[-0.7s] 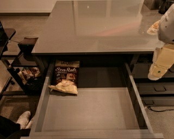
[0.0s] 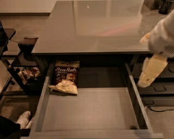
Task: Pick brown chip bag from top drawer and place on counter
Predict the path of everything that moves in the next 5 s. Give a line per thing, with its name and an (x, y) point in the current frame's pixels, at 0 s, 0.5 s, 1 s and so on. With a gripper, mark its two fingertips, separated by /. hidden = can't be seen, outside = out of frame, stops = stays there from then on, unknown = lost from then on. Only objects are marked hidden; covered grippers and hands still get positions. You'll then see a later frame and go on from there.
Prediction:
robot gripper: (141, 86)/(141, 42) (134, 89)/(135, 48) (128, 93)/(129, 54) (113, 98)/(118, 63) (97, 99)/(107, 69) (93, 98)/(105, 70) (92, 99)/(103, 71) (78, 102)/(90, 75) (70, 99)/(85, 73) (67, 96)/(83, 70) (67, 96)/(82, 70)

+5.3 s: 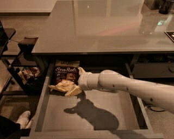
brown chip bag: (66, 77) (66, 77) (66, 77) (66, 77) (66, 77) (66, 77) (66, 77) (66, 75) (66, 75) (65, 75) (69, 75)
robot gripper: (66, 95)/(79, 68) (64, 95)/(75, 68) (61, 96)/(72, 69) (60, 95)/(70, 69) (61, 95)/(70, 69) (60, 94)/(69, 70) (60, 92)/(67, 73) (60, 88)/(67, 73) (60, 88)/(67, 73) (61, 85)/(66, 74) (67, 83)/(70, 73)

